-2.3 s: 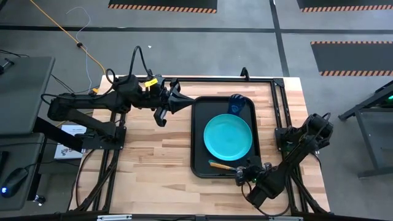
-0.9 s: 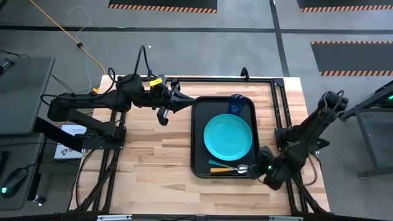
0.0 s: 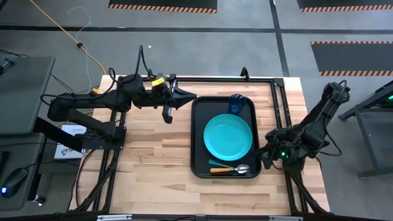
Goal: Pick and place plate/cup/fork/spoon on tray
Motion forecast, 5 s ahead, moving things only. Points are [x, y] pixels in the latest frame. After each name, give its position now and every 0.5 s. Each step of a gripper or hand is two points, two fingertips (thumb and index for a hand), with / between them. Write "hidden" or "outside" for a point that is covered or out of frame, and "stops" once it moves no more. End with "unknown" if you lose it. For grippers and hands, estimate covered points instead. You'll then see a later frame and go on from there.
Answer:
robot's left gripper: [197, 95]/[197, 95] [196, 100]/[196, 100] [196, 91]/[196, 91] [193, 86]/[193, 86] [191, 87]/[191, 87] [193, 95]/[193, 95] [182, 109]/[182, 109] [163, 119]/[163, 119] [155, 122]/[155, 122] [153, 125]/[153, 125] [154, 126]/[154, 126]
robot's right gripper: [251, 155]/[253, 152] [253, 162]/[254, 159] [248, 152]/[249, 149] [248, 140]/[249, 137] [253, 137]/[253, 135] [264, 126]/[263, 123] [266, 122]/[265, 119] stops

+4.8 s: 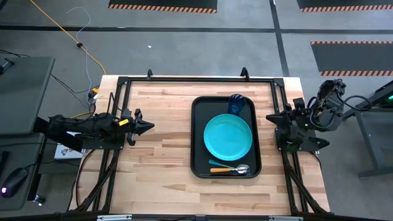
robot's right gripper: [266, 118]/[266, 118] [270, 120]/[270, 120] [268, 128]/[268, 128] [254, 134]/[254, 134] [251, 137]/[251, 137] [253, 138]/[253, 138] [251, 145]/[251, 145] stops

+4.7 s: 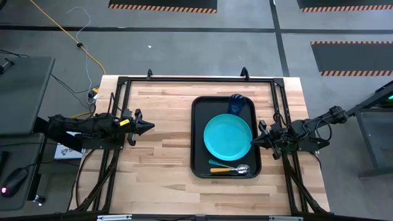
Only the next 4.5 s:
human hand: outside outside outside outside outside [1, 192]/[14, 184] [2, 179]/[18, 169] [1, 179]/[16, 169] [1, 179]/[15, 170] [1, 180]/[14, 172]

